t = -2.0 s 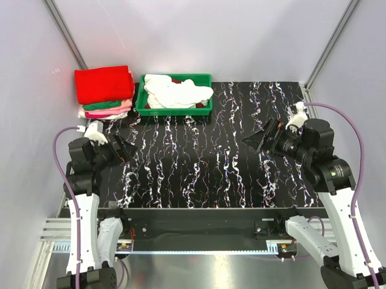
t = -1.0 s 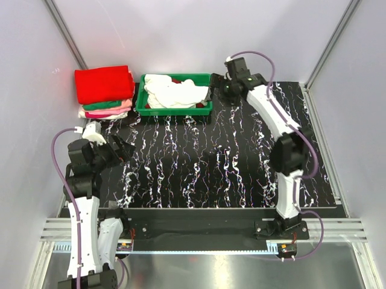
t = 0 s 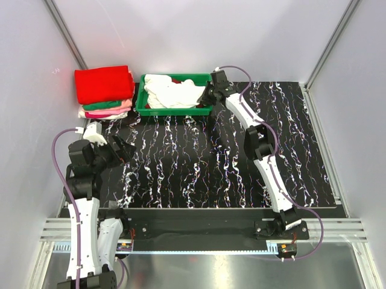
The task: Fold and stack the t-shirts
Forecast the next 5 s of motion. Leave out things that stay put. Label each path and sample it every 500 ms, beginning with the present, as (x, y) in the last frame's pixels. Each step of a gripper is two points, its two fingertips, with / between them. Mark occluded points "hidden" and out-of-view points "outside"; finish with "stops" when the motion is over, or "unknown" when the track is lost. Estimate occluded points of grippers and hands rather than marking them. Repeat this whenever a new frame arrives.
white t-shirt with robot arm print: (175, 94) (182, 98) (214, 121) (220, 136) (220, 136) (220, 136) (220, 137) (220, 141) (210, 154) (207, 158) (207, 158)
robot's left gripper: (117, 153)/(135, 147) (117, 153)/(135, 147) (116, 153)/(135, 147) (150, 154)/(169, 153) (177, 116)/(194, 115) (185, 115)/(196, 114) (191, 115)/(191, 115) (157, 134)/(157, 134) (145, 174)/(145, 174) (142, 186)/(142, 186) (142, 186)/(142, 186)
robot's right gripper: (199, 102)/(199, 102) (193, 80)/(193, 80) (253, 129)/(270, 139) (251, 153)/(269, 163) (252, 150)/(268, 160) (248, 154)/(265, 164) (250, 154)/(267, 164) (258, 150)/(274, 162) (260, 159)/(273, 171) (243, 142)/(254, 149) (232, 147)/(242, 151)

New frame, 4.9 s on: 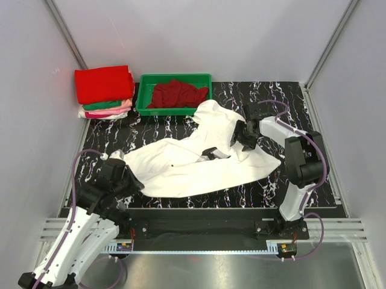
white t-shirt with robot arm print: (207, 158) (207, 158) (203, 145) (204, 142) (210, 147) (221, 157) (228, 161) stops
robot's left gripper: (142, 186)/(142, 186) (142, 186)/(142, 186) (140, 178)/(140, 177) (119, 146)/(120, 146) (113, 132)/(114, 132) (133, 138)/(152, 131) (142, 159)/(160, 153) (168, 160)/(184, 155) (182, 177)/(199, 177) (176, 165)/(194, 163) (178, 147)/(195, 143)
robot's right gripper: (231, 146)/(242, 150) (234, 152)/(234, 152) (251, 133)/(251, 133) (352, 122)/(352, 122) (371, 90)/(371, 90) (253, 78)/(272, 84) (258, 116)/(278, 124) (260, 141)/(278, 152) (264, 165)/(278, 181) (258, 157)/(274, 171) (264, 145)/(279, 157)

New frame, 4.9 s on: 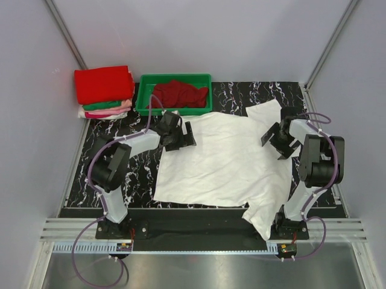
white t-shirt with robot arm print: (228, 161) (231, 156) (234, 146) (236, 140) (236, 140) (236, 140) (236, 140) (236, 140) (232, 141) (228, 146) (230, 139)
robot's left gripper: (178, 148)/(195, 144) (177, 146)/(193, 142) (172, 127)/(186, 122) (160, 127)/(176, 121) (166, 170)/(183, 166) (166, 167)/(182, 162) (162, 179)/(179, 173) (164, 175)/(171, 172) (163, 176)/(163, 176) (157, 186)/(157, 186) (156, 159)/(156, 159)
robot's right gripper: (264, 146)/(279, 158) (263, 139)/(278, 150) (260, 119)/(274, 129) (288, 124)/(304, 138) (274, 168)/(284, 186) (262, 186)/(270, 197) (265, 190)/(265, 190) (264, 187)/(264, 187) (267, 183)/(267, 183) (271, 186)/(271, 186) (270, 154)/(270, 154)

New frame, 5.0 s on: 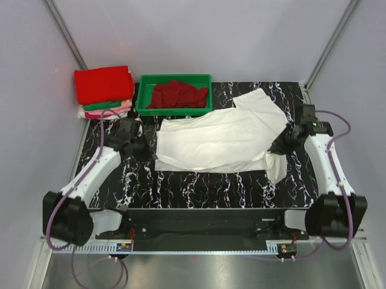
white t-shirt with robot arm print: (230, 138) (229, 136) (228, 136) (228, 135) (228, 135) (230, 132) (229, 132) (231, 132) (235, 136) (215, 132) (234, 137)
robot's left gripper: (157, 157)/(157, 157) (159, 147)/(159, 147) (146, 150)/(156, 145) (149, 165)/(160, 159) (154, 162)/(161, 158) (154, 153)/(154, 153) (135, 140)/(135, 140) (115, 110)/(115, 110) (85, 84)/(85, 84) (110, 82)/(124, 74) (122, 131)/(137, 123)
robot's right gripper: (269, 151)/(269, 151) (264, 140)/(265, 140) (272, 132)/(289, 143) (264, 165)/(279, 180) (272, 170)/(275, 172) (292, 159)/(292, 159) (307, 149)/(307, 149) (336, 104)/(336, 104) outside (295, 66)/(313, 78) (281, 113)/(297, 125)

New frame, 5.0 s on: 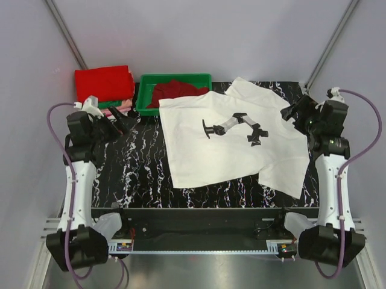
white t-shirt with robot arm print: (234, 137) (233, 136) (233, 136) (233, 136) (226, 137) (219, 139) (213, 141) stops
robot's left gripper: (121, 129)/(136, 121) (158, 169)/(175, 163) (167, 187)/(181, 182) (173, 182)/(181, 179) (154, 171)/(154, 171) (145, 171)/(145, 171) (129, 163)/(129, 163) stops
robot's right gripper: (282, 111)/(298, 123) (273, 133)/(287, 147) (275, 134)/(289, 147) (275, 134)/(290, 147) (270, 144)/(284, 159) (248, 177)/(265, 191) (246, 190)/(264, 203) (242, 200)/(257, 209) (245, 199)/(252, 202) (230, 200)/(246, 210) (224, 204)/(234, 210)

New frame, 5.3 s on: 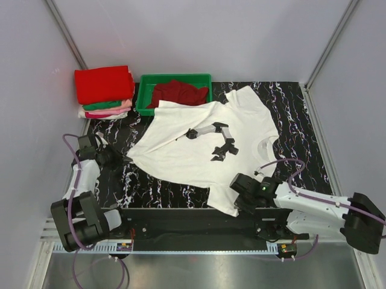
white t-shirt with robot arm print: (212, 145) (214, 147) (217, 152) (219, 150) (219, 147) (219, 145) (219, 144) (218, 144) (218, 144) (219, 144) (220, 141)
robot's left gripper: (131, 160)/(131, 160) (144, 169)/(144, 169) (139, 180)/(139, 180) (137, 164)/(137, 164) (140, 157)/(140, 157) (142, 159)/(142, 159) (140, 154)/(149, 150) (135, 169)/(146, 160) (143, 175)/(151, 166) (147, 162)/(147, 162) (148, 171)/(152, 169)
robot's right gripper: (237, 208)/(237, 208) (251, 203)/(251, 203) (259, 191)/(259, 191) (257, 181)/(257, 181) (262, 163)/(262, 163) (263, 161)/(263, 161) (257, 151)/(274, 159) (268, 160)/(283, 174) (272, 171)/(280, 181) (286, 168)/(286, 168) (296, 167)/(298, 170)

